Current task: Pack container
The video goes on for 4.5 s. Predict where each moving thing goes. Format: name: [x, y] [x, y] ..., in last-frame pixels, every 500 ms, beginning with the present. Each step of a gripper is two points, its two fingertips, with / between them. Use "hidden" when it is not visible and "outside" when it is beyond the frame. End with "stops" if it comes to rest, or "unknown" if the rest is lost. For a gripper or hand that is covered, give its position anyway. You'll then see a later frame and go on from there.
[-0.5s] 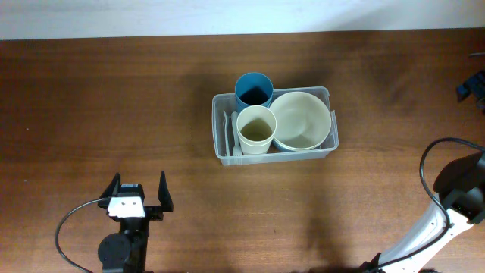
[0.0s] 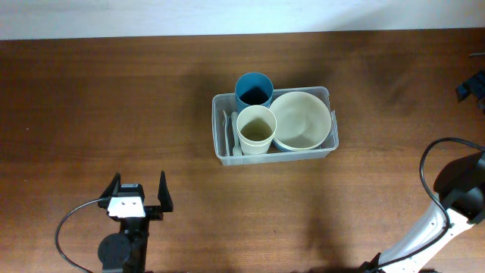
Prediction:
robot's right gripper: [462, 101]/outside [462, 101]/outside [483, 70]/outside [483, 32]/outside [426, 71]/outside [369, 139]/[421, 135] [359, 157]/[407, 154] [350, 162]/[394, 158] [345, 168]/[387, 163] [345, 168]/[387, 163]

